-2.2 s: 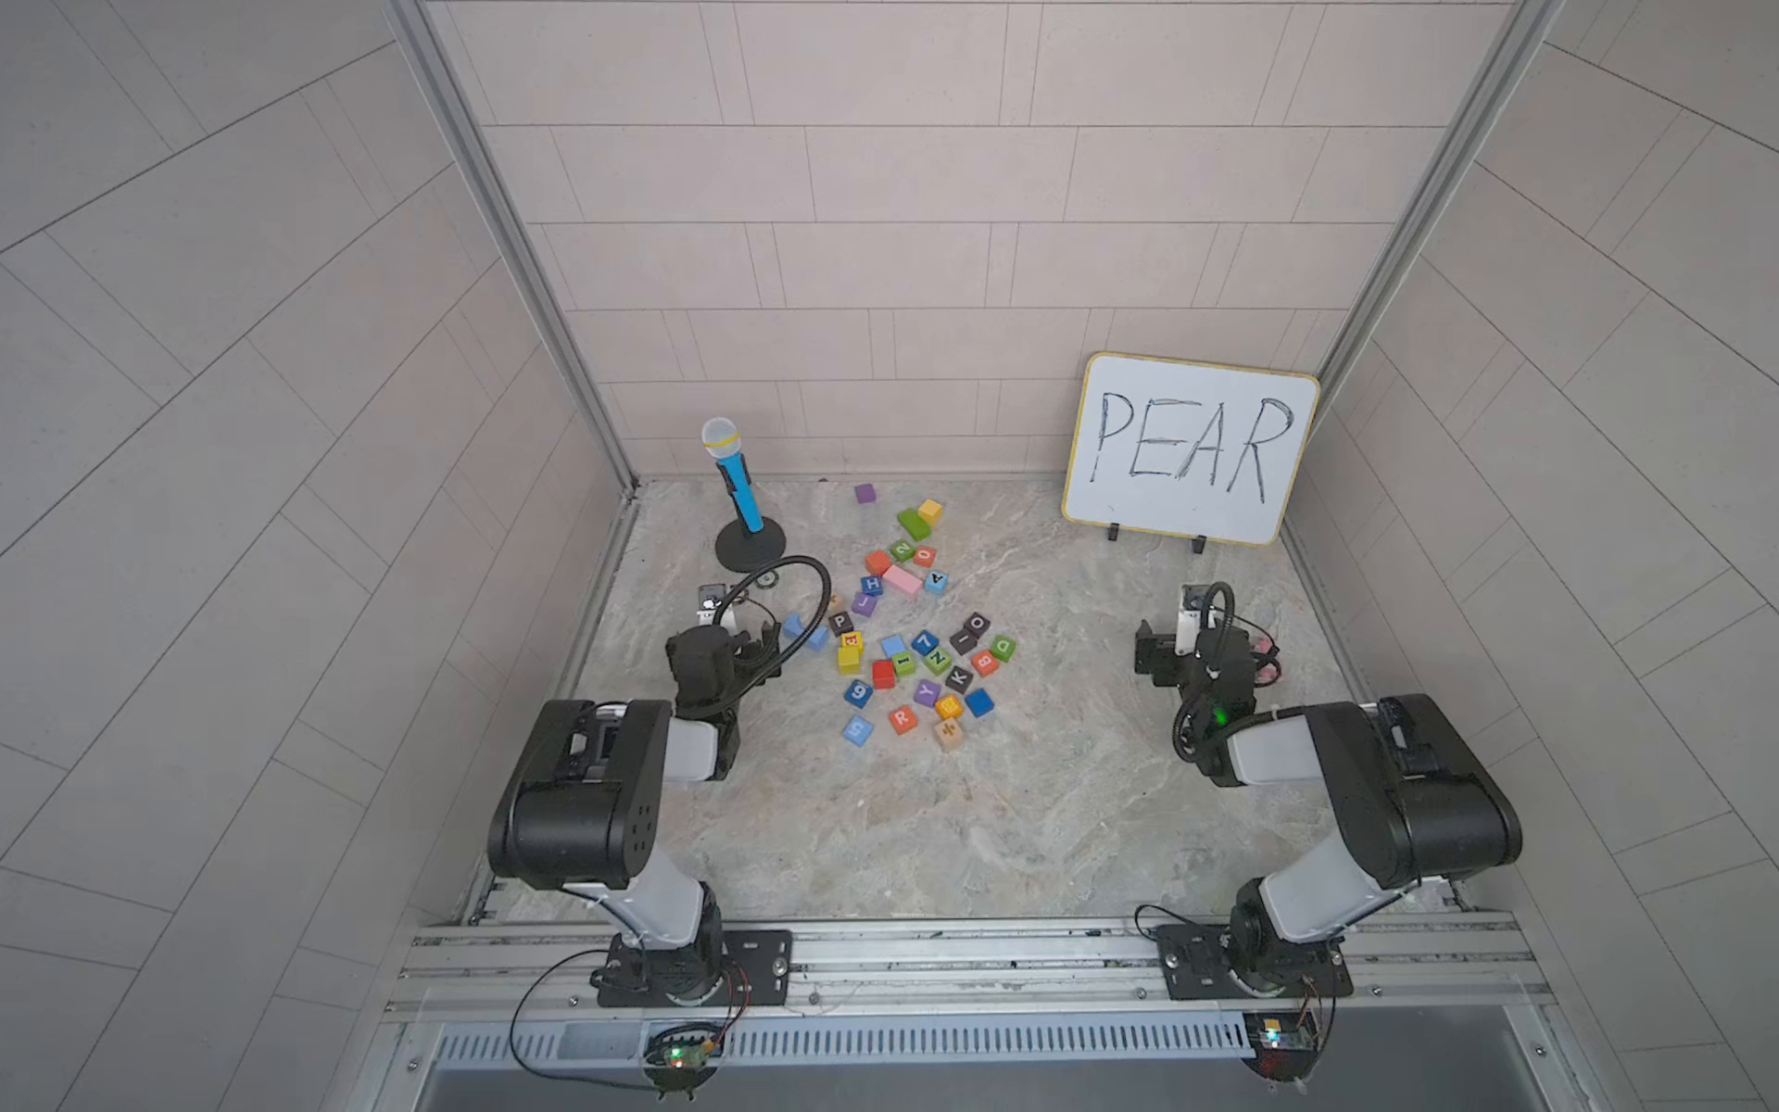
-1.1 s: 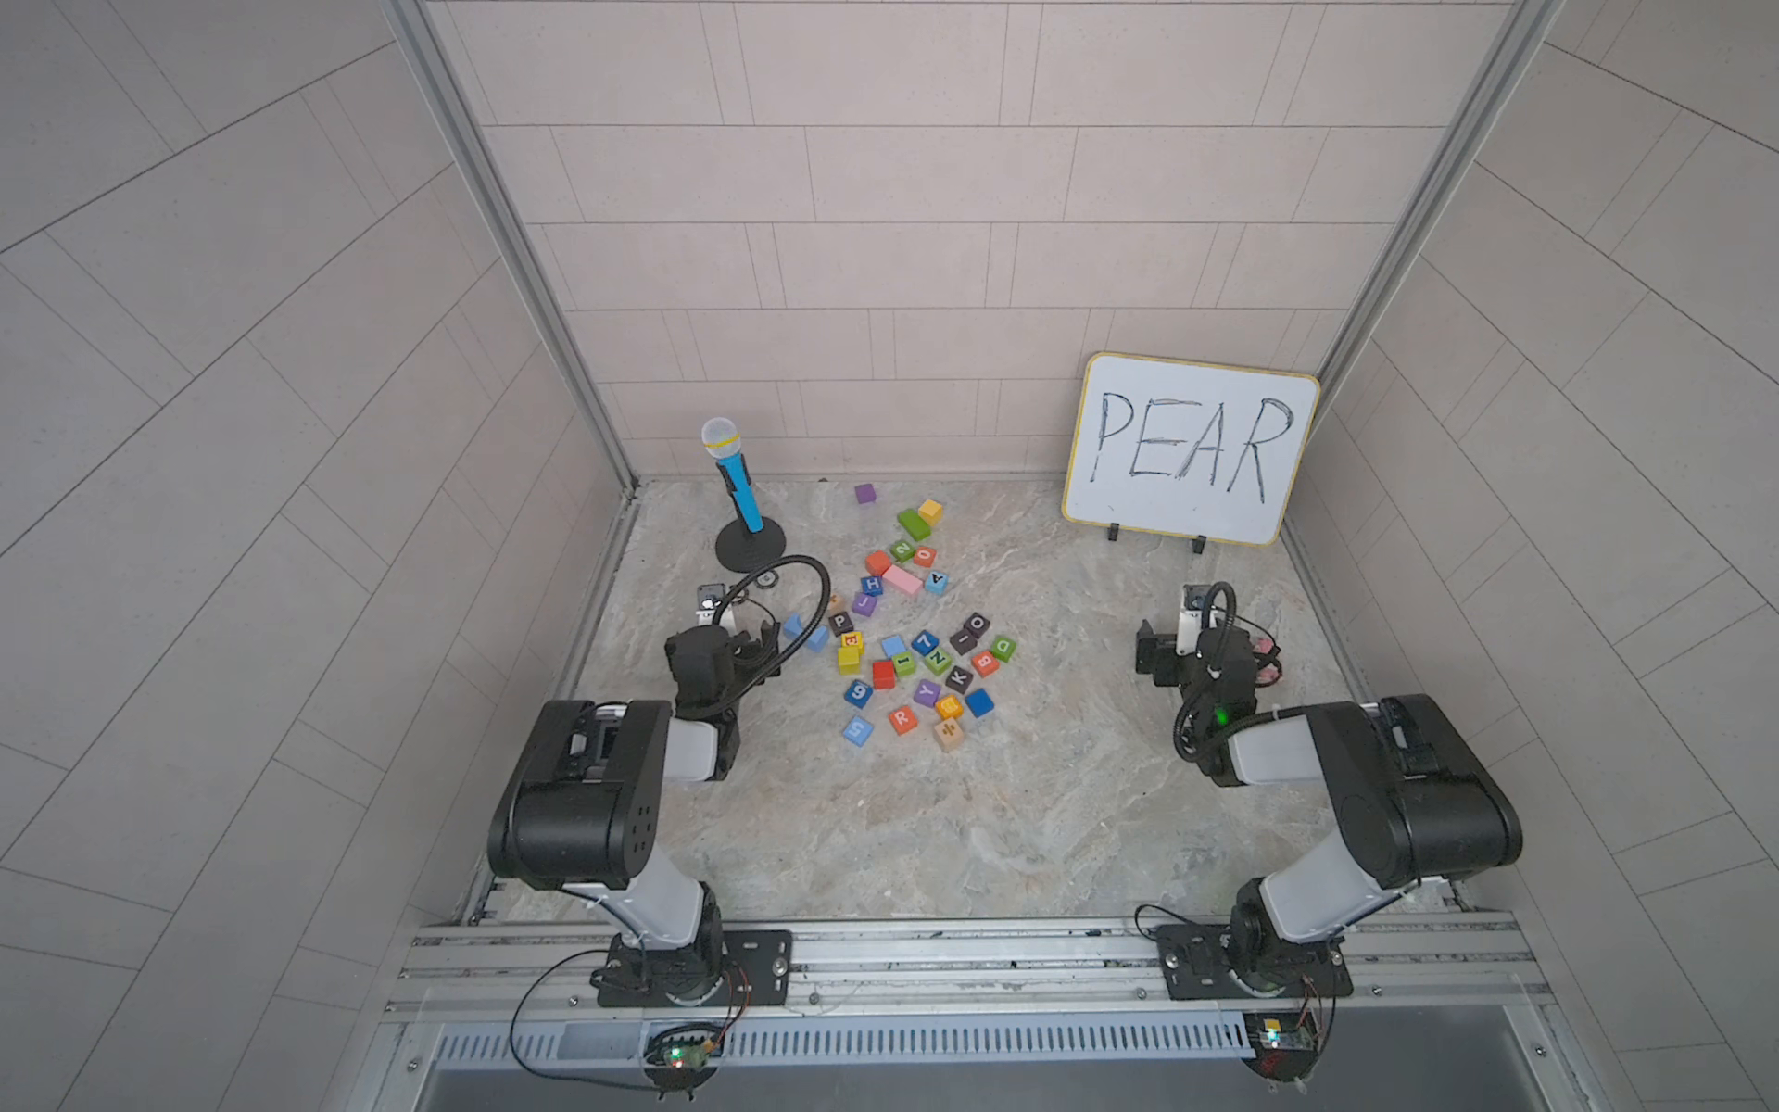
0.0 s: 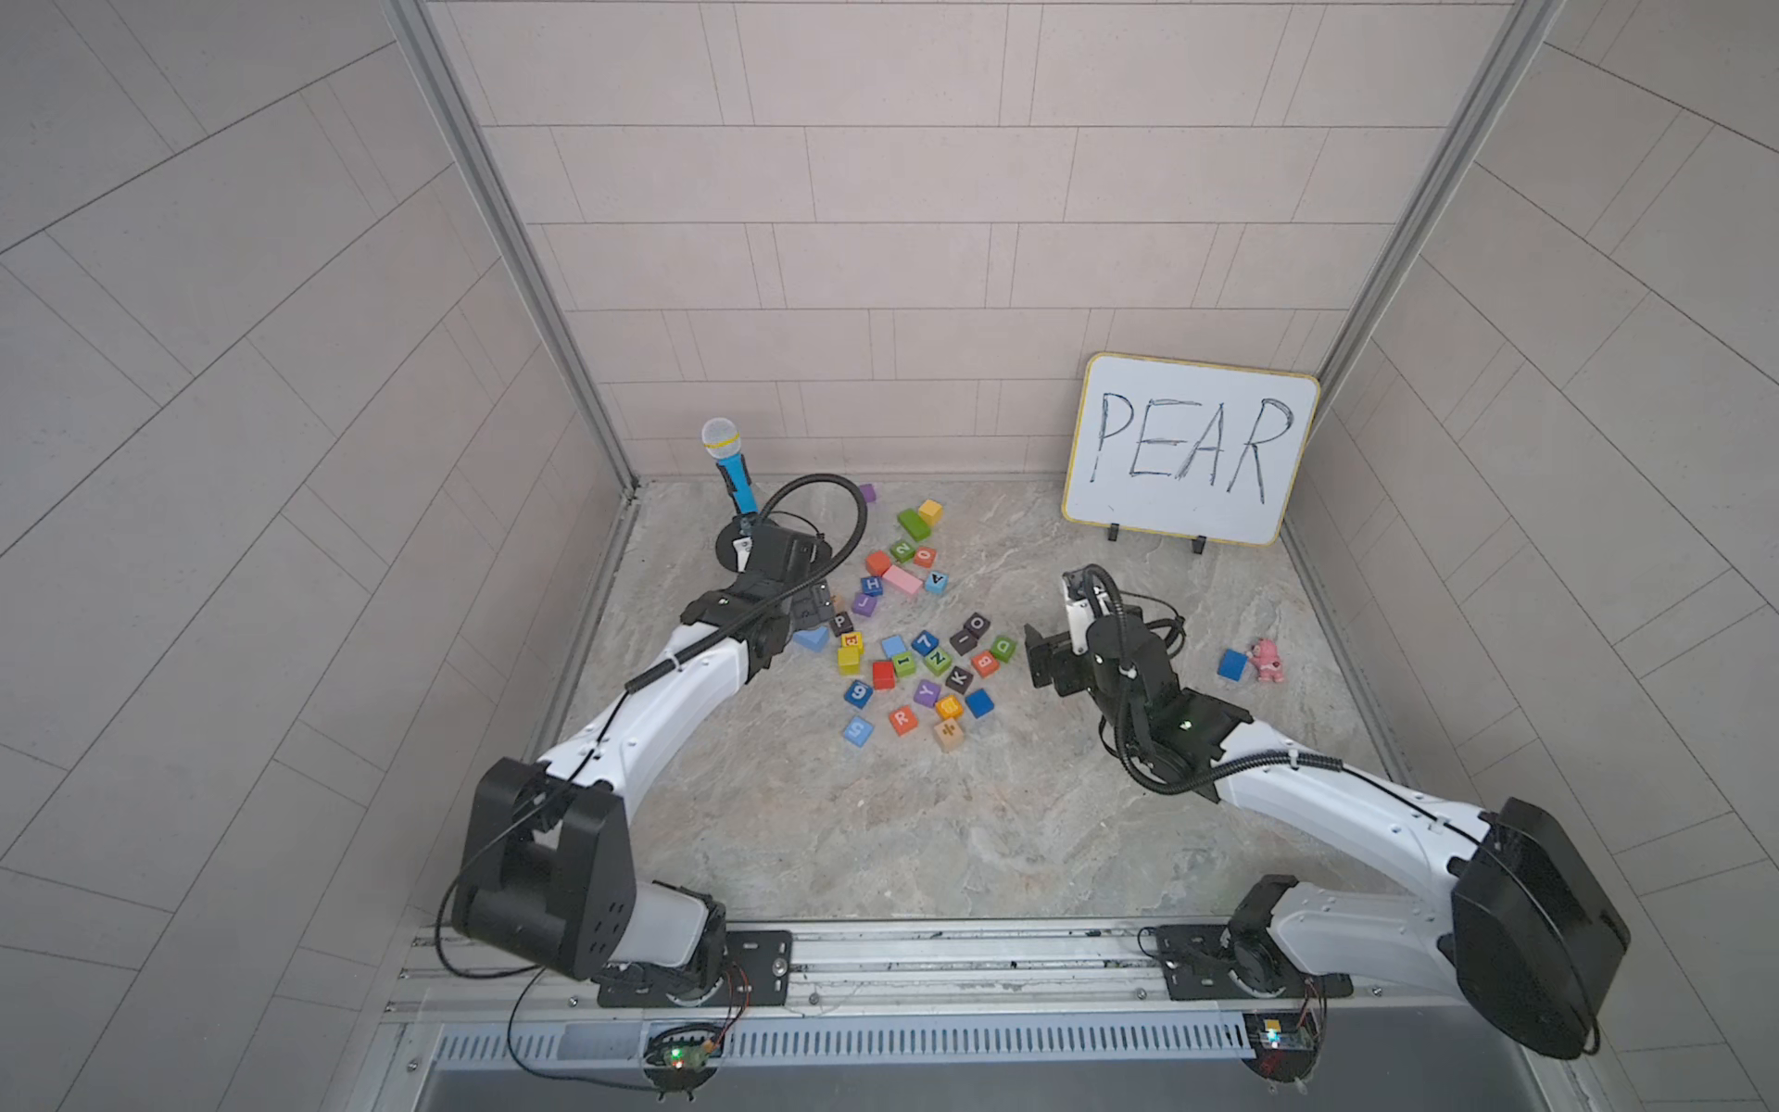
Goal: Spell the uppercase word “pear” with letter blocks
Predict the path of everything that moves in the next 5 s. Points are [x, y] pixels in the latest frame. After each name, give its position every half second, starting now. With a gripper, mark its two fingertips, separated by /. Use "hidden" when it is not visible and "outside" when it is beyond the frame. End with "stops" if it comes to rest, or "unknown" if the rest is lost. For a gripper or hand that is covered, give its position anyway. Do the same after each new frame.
left gripper: [787, 620]/[826, 620] [814, 606]/[853, 595] [830, 611]/[873, 600] [832, 617]/[878, 605] [822, 622]/[866, 612] [827, 625]/[858, 617] [828, 625]/[856, 617] [828, 625]/[856, 617] [832, 619]/[860, 612] [880, 611]/[908, 607] [971, 624]/[999, 621]
right gripper: [1037, 684]/[1028, 639] [1001, 667]/[992, 628] [1001, 671]/[991, 632] [1001, 673]/[990, 634] [1001, 674]/[990, 635] [1001, 677]/[988, 638] [1001, 680]/[987, 641] [1002, 680]/[989, 641] [1012, 656]/[1003, 617] [1054, 636]/[1052, 596] [1104, 670]/[1111, 629]

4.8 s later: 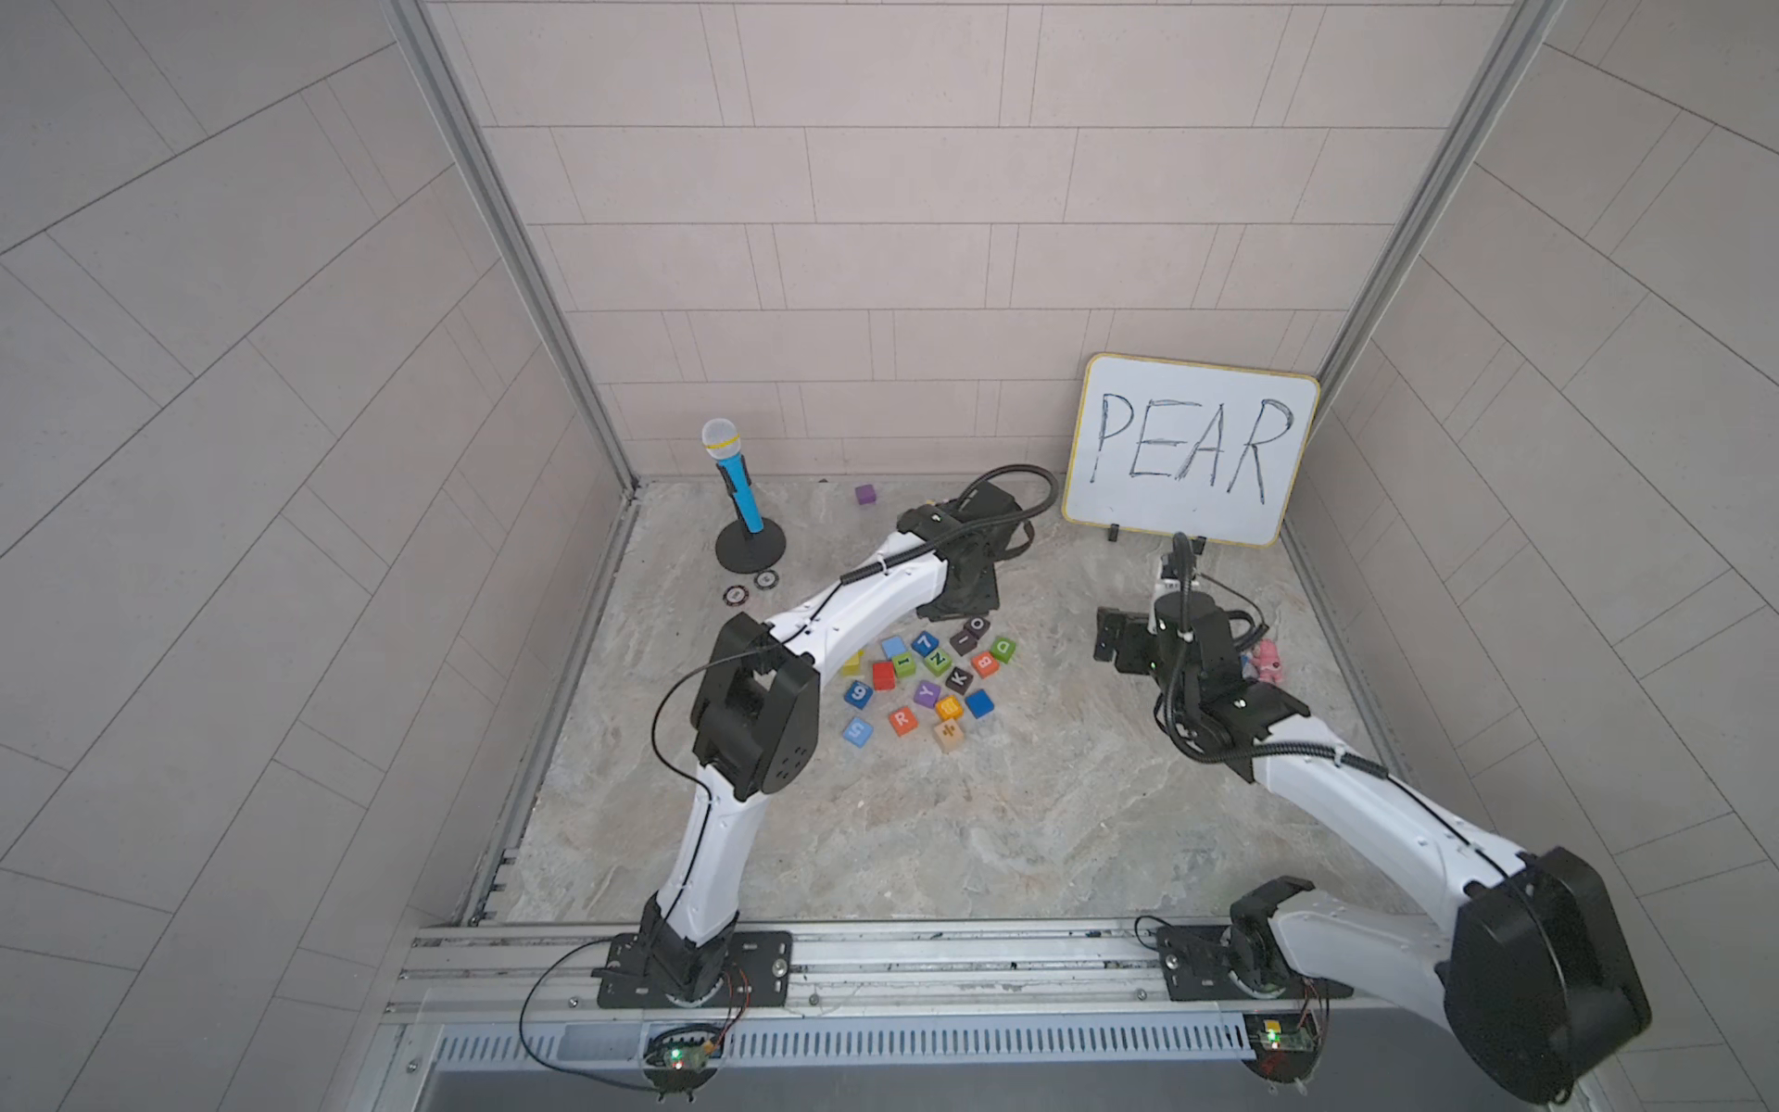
left gripper: [945, 614]/[973, 612] [1010, 638]/[1038, 636] [1068, 656]/[1096, 656] [1086, 654]/[1114, 654] [1084, 651]/[1112, 651] [1084, 651]/[1112, 651] [1084, 651]/[1114, 651] [1081, 653]/[1121, 653] [1078, 654]/[1125, 654] [1072, 652]/[1120, 652] [1038, 632]/[1087, 632]
right gripper: [1095, 656]/[1101, 614] [1117, 692]/[1127, 651] [1135, 721]/[1149, 682] [1139, 721]/[1150, 682] [1137, 717]/[1148, 678] [1137, 717]/[1148, 678] [1137, 717]/[1148, 678] [1137, 717]/[1148, 678] [1137, 717]/[1148, 678] [1136, 716]/[1147, 677] [1127, 704]/[1135, 664]

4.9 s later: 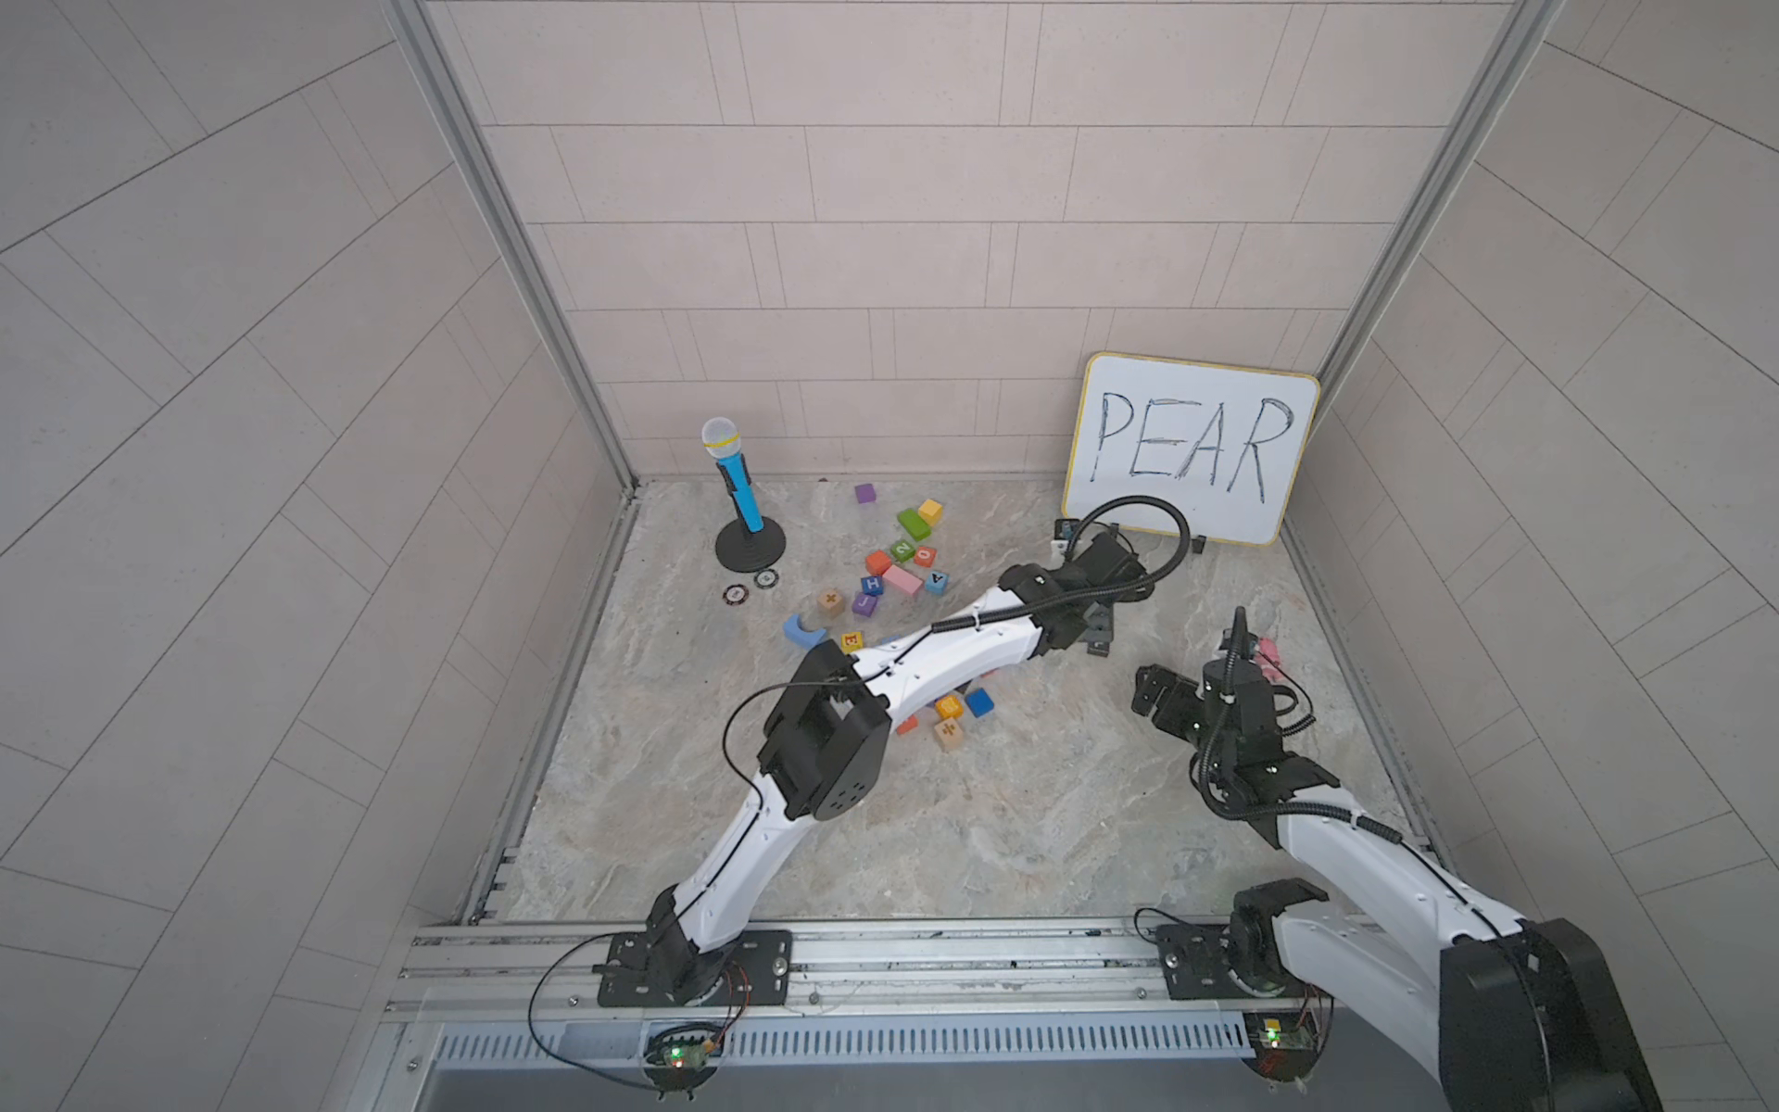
left gripper: [1059, 637]/[1109, 637] [950, 619]/[998, 618] [869, 620]/[920, 616] [840, 634]/[892, 627] [824, 642]/[876, 634] [828, 640]/[876, 634] [833, 639]/[874, 634] [836, 642]/[868, 636] [839, 638]/[870, 634] [844, 632]/[875, 627] [853, 628]/[884, 623]
right gripper: [1134, 709]/[1142, 670] [1095, 687]/[1099, 645] [1052, 680]/[1048, 636] [1027, 677]/[1022, 635] stops

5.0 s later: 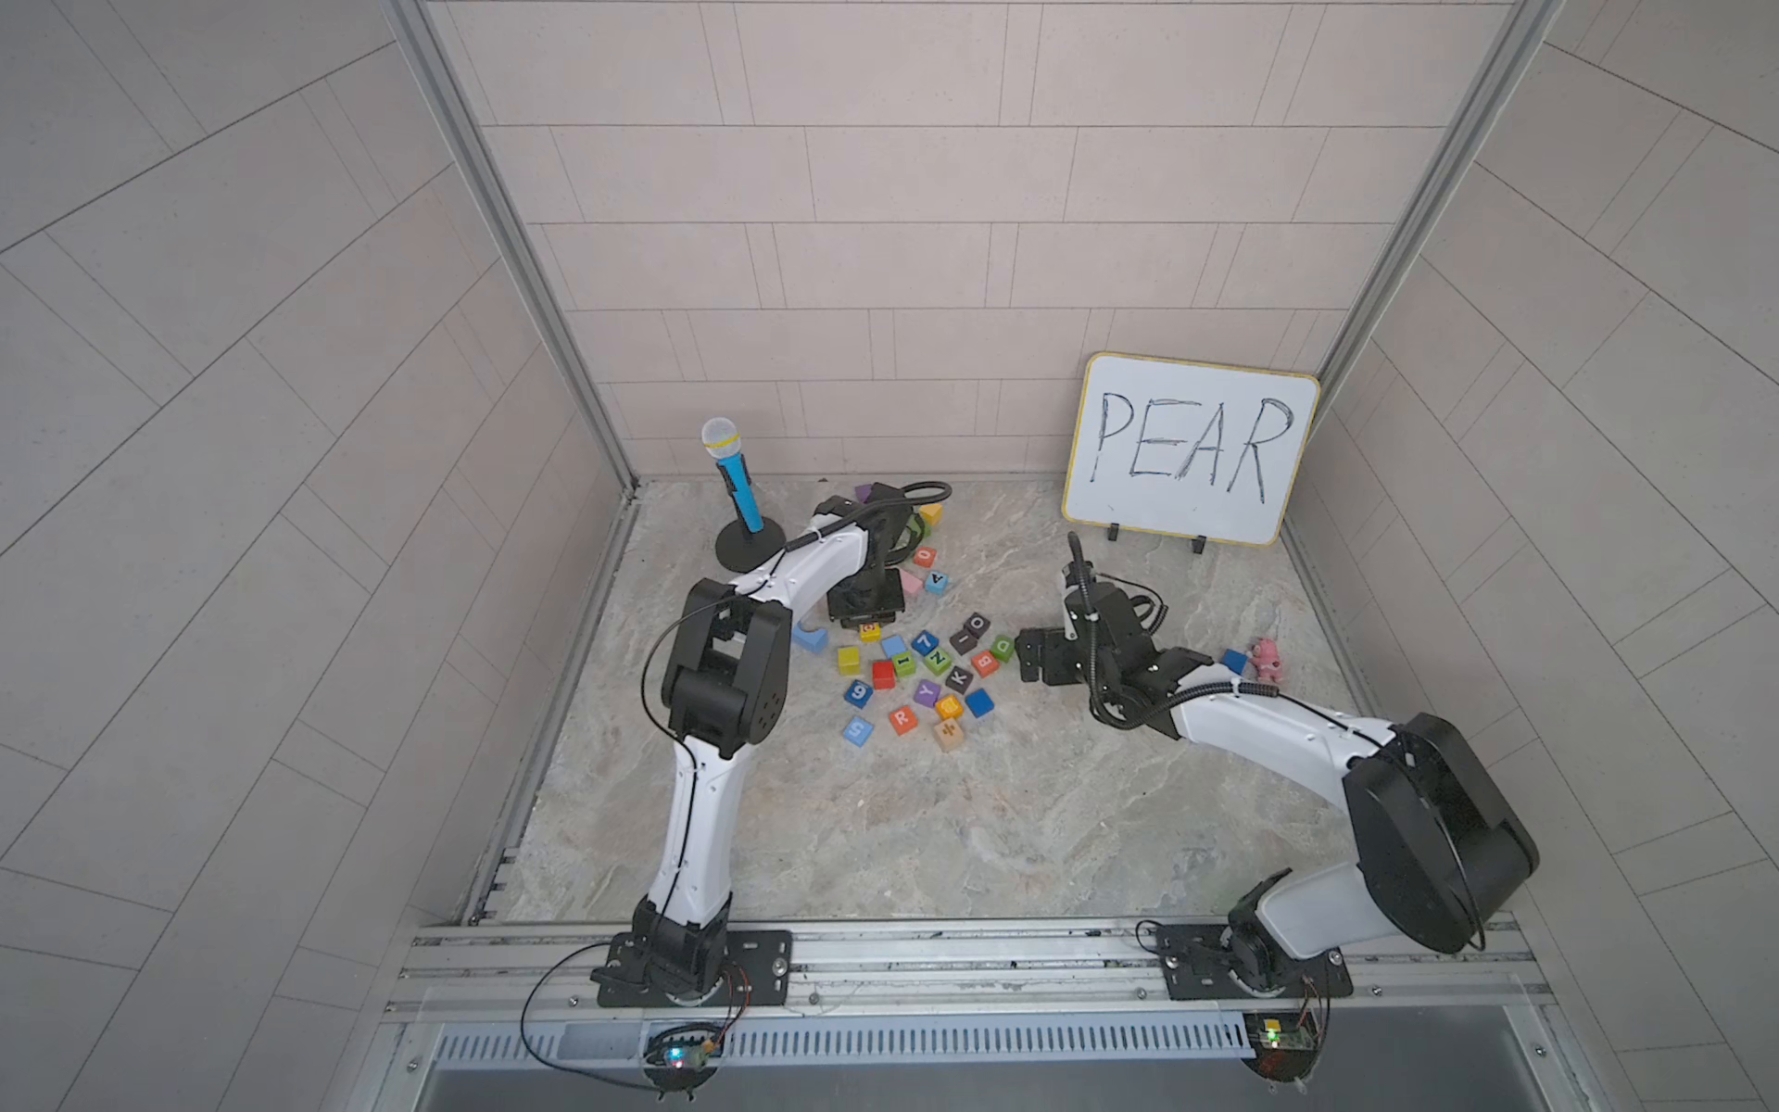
yellow E letter block: [870, 631] [906, 639] [1017, 748] [1042, 751] [1038, 748] [1037, 748] [1033, 744] [1028, 739] [1026, 740] [1026, 741] hidden
left gripper: [853, 628]/[884, 623] [892, 637]/[923, 634] [1004, 745]/[1034, 742] [1023, 748]/[1062, 742] [983, 729]/[1036, 719] [929, 703]/[991, 692] [903, 697]/[968, 686] [886, 696]/[952, 684] [863, 697]/[935, 684] [850, 698]/[927, 682] [848, 698]/[926, 681]
right gripper: [1023, 678]/[1017, 634] [1051, 706]/[1048, 664] [1109, 762]/[1104, 717] [1120, 778]/[1112, 734] [1116, 790]/[1096, 748] [1070, 797]/[1046, 759] [1046, 783]/[1023, 749] [1029, 764]/[1009, 732] [1020, 751]/[1010, 722] [1012, 744]/[1023, 725] [1009, 742]/[1032, 734]

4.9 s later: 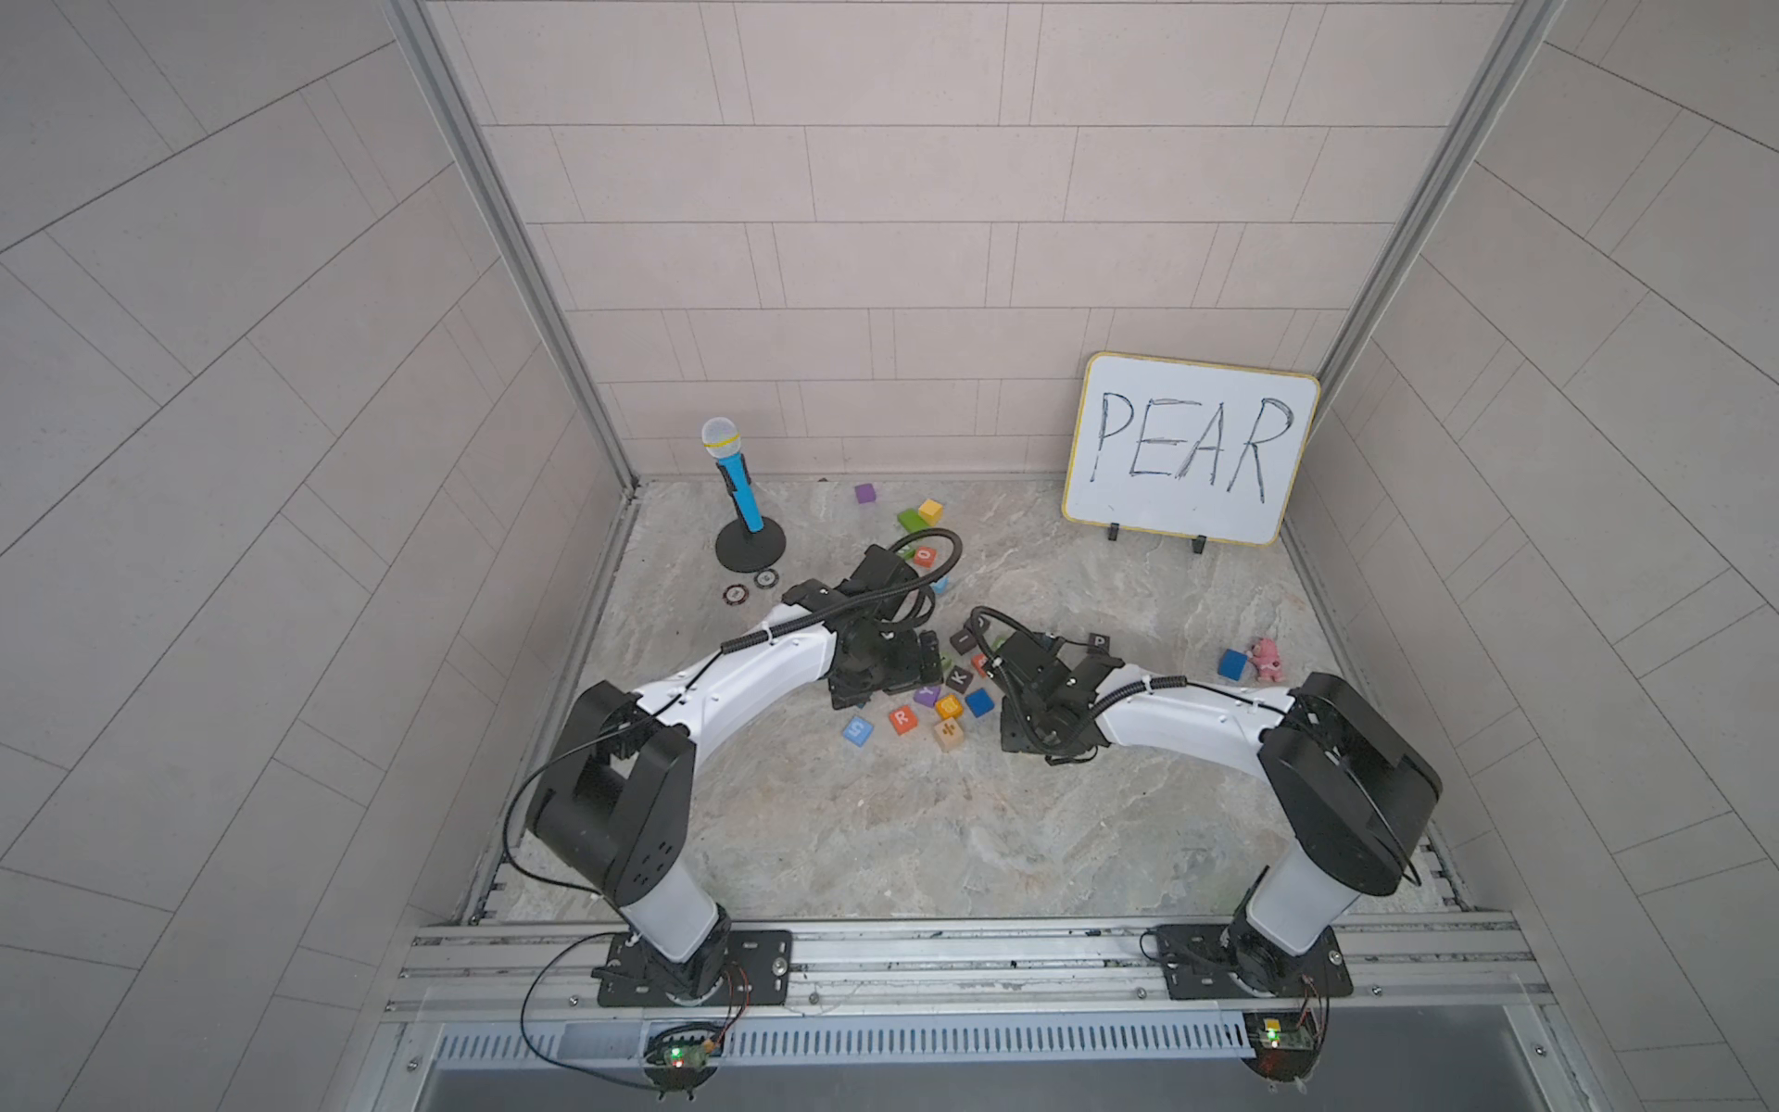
left gripper: [848, 698]/[926, 681] [848, 698]/[926, 681] [853, 687]/[934, 670] [863, 685]/[943, 670] [872, 683]/[952, 670] stops
right gripper: [1009, 742]/[1031, 734] [1009, 742]/[1034, 737] [1084, 692]/[1109, 689] [1092, 676]/[1118, 674] [1099, 659]/[1128, 658] [1106, 642]/[1137, 642] [1111, 642]/[1141, 642] [1112, 642]/[1142, 642] [1113, 645]/[1147, 645] stops

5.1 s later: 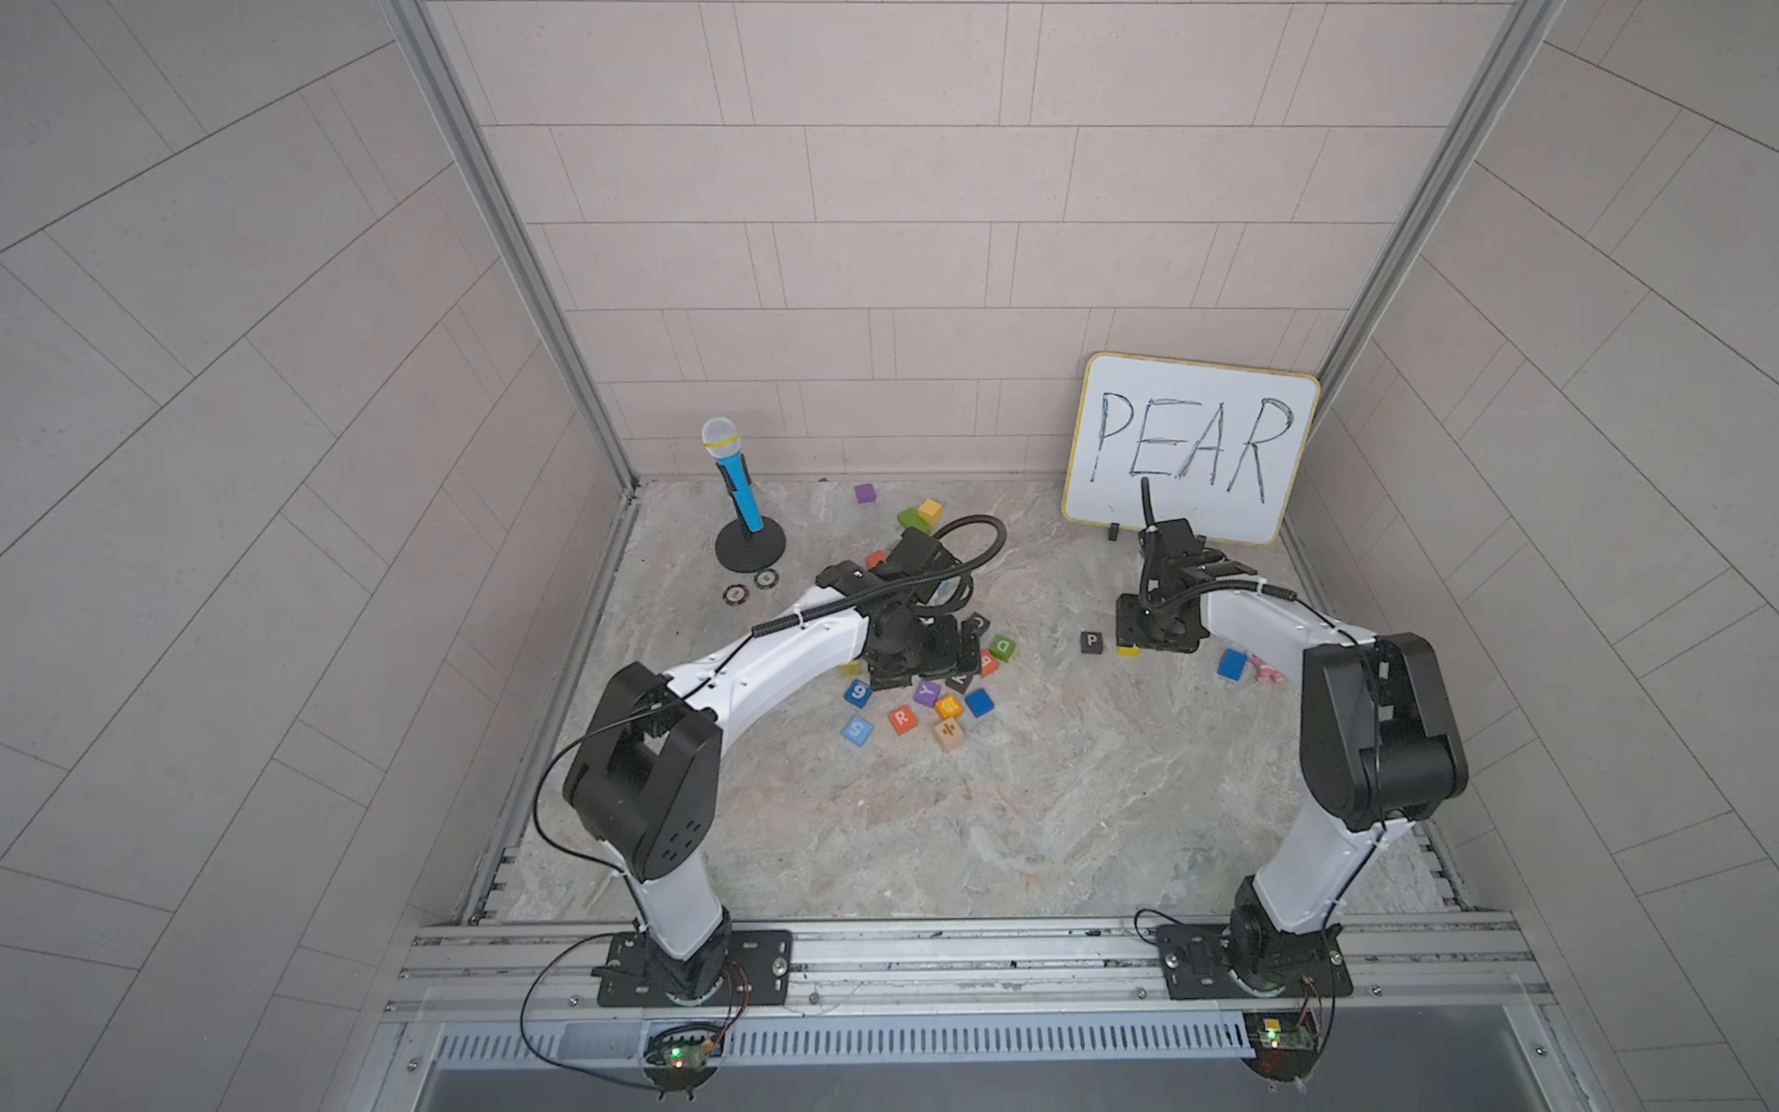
left gripper: [881, 681]/[965, 670] [853, 666]/[937, 655] [826, 651]/[909, 639] [814, 645]/[898, 631] [817, 653]/[898, 639] [817, 657]/[896, 643] [817, 659]/[895, 645] [816, 662]/[895, 645] [812, 662]/[893, 643] [849, 679]/[934, 667] [859, 682]/[945, 671]
right gripper: [1120, 642]/[1162, 642] [1080, 652]/[1097, 632] [1040, 662]/[1031, 623] [981, 617]/[962, 587] [948, 595]/[926, 570] [948, 595]/[926, 573] [948, 595]/[926, 576] [955, 599]/[934, 579] [993, 605]/[973, 581] [1079, 717]/[1070, 688] [1096, 743]/[1088, 712]

